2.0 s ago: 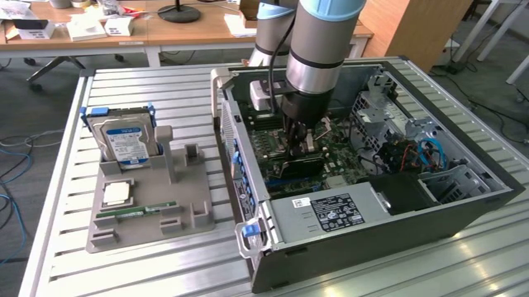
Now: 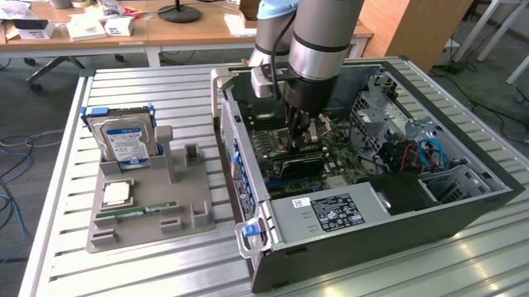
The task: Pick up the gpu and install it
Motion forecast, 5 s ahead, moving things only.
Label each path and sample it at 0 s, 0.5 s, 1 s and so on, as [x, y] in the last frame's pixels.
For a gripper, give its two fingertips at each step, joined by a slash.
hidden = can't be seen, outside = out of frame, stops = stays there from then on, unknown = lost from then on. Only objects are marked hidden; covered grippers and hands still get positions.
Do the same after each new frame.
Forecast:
gripper: [293, 148]/[293, 148] [293, 148]/[293, 148] [290, 148]/[290, 148] [285, 149]/[285, 149] [280, 150]/[280, 150] [275, 150]/[275, 151] [271, 151]/[271, 151] [267, 152]/[267, 152] [264, 152]/[264, 152] [261, 153]/[261, 153] [258, 153]/[258, 153]

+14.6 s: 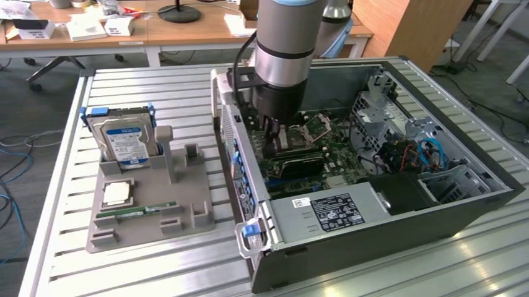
gripper: [269, 153]/[269, 154] [276, 152]/[277, 152] [288, 150]/[288, 150] [293, 149]/[293, 149] [296, 149]/[296, 149] [296, 149]/[296, 149] [296, 149]/[296, 150] stops

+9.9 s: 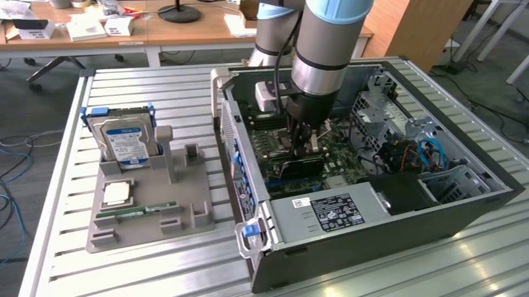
gripper: [294, 156]/[294, 156] [294, 156]/[294, 156] [294, 156]/[294, 157] [294, 156]/[294, 157] [293, 157]/[294, 157] [293, 157]/[294, 157] [294, 154]/[294, 154] [295, 150]/[295, 150] [297, 145]/[297, 146] [298, 142]/[298, 142] [299, 138]/[299, 139]

